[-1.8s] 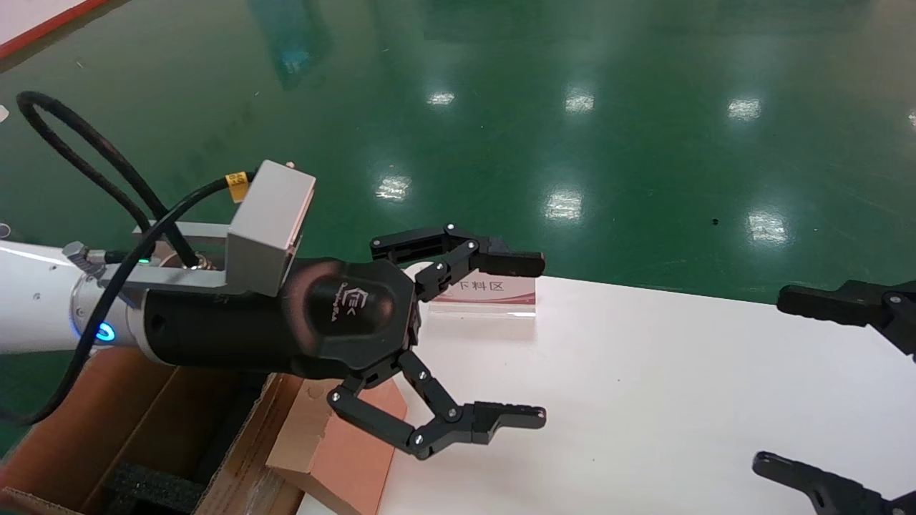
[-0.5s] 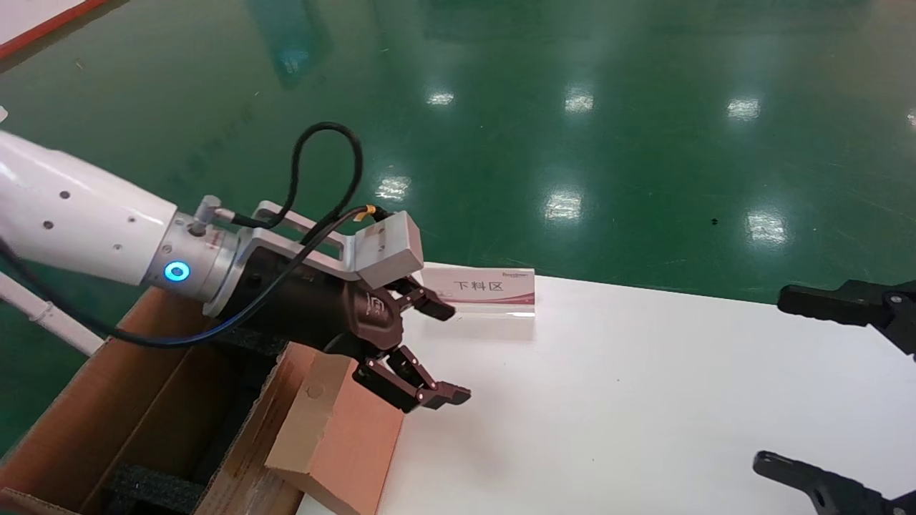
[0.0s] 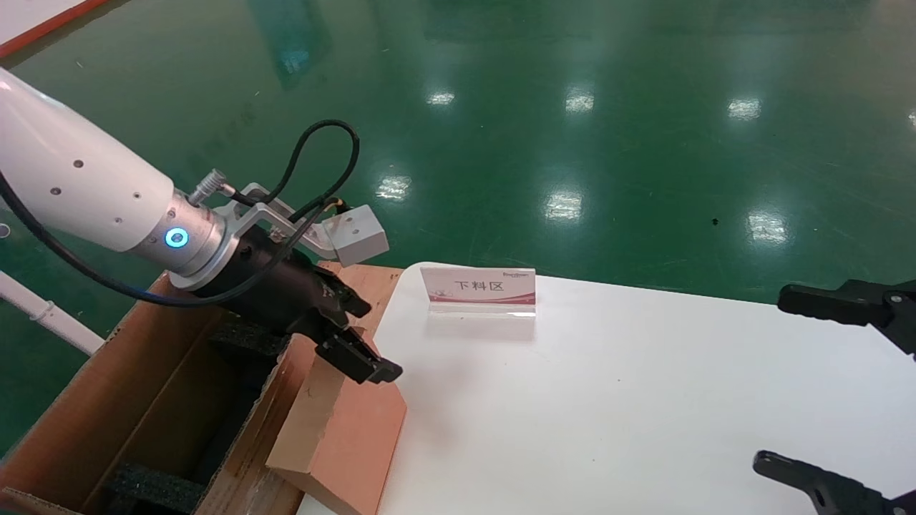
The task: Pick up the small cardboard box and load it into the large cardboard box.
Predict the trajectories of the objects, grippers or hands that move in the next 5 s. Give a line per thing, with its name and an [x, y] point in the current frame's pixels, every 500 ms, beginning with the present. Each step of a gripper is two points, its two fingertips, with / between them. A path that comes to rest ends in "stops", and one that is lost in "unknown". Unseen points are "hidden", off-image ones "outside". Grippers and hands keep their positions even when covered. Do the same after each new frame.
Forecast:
small cardboard box: [341, 425] [341, 425] [341, 426] [339, 425] [338, 425] [338, 425] [335, 424] [326, 423] [339, 282] [236, 213] [136, 298]
robot's left gripper: [404, 371]/[388, 317] [364, 382]/[342, 330] [336, 418]/[312, 364] [345, 409]/[319, 358] [352, 406]/[326, 357] [352, 410]/[326, 361] [351, 408]/[328, 364] [351, 396]/[336, 370] [358, 280]/[347, 266] [266, 177]/[253, 162] [169, 263]/[157, 249]
robot's right gripper: [764, 469]/[780, 297] [764, 469]/[780, 297] [764, 469]/[780, 297] [763, 469]/[780, 297] [763, 469]/[780, 297] [763, 469]/[780, 297] [754, 453]/[769, 303] [737, 414]/[748, 325] [731, 379]/[735, 352] [731, 369]/[732, 361] [731, 370]/[732, 361]

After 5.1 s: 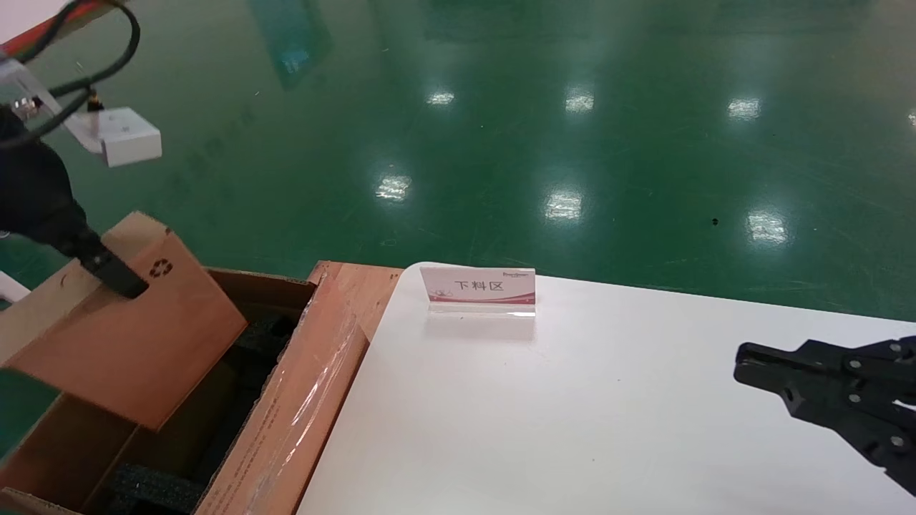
small cardboard box: [117, 322] [123, 370] [123, 373] [109, 378] [109, 370] [114, 358] [122, 356] [133, 369] [137, 373] [141, 377] [165, 393]
robot's left gripper: [162, 281]/[150, 267] [157, 328]/[145, 316] [155, 335]/[143, 325] [141, 341]/[129, 331] [139, 337]/[127, 328] [143, 324]/[134, 316] [142, 324]/[132, 317] [149, 340]/[140, 333] [153, 351]/[144, 345] [155, 352]/[139, 341] [167, 350]/[138, 328]
robot's right gripper: [731, 370]/[732, 361] [731, 386]/[736, 346] [740, 425]/[753, 319] [758, 460]/[774, 300] [764, 469]/[780, 296] stops

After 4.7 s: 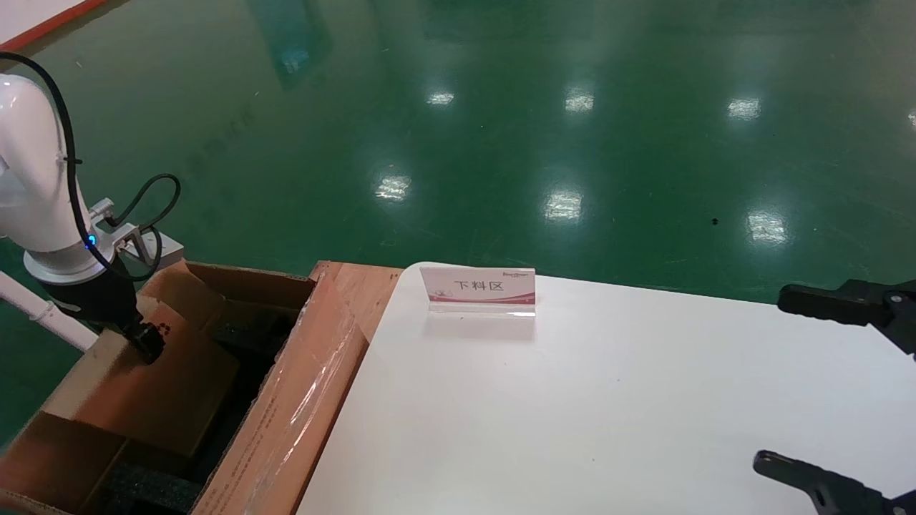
small cardboard box: [143, 379] [179, 403] [215, 426] stops
robot's left gripper: [157, 354]/[136, 338] [191, 330]/[157, 305] [275, 249]/[241, 218] [303, 231]/[271, 196] [384, 277]/[359, 240] [487, 333]/[469, 284] [552, 373]/[541, 300] [555, 405]/[554, 292] [531, 419]/[534, 285] stops

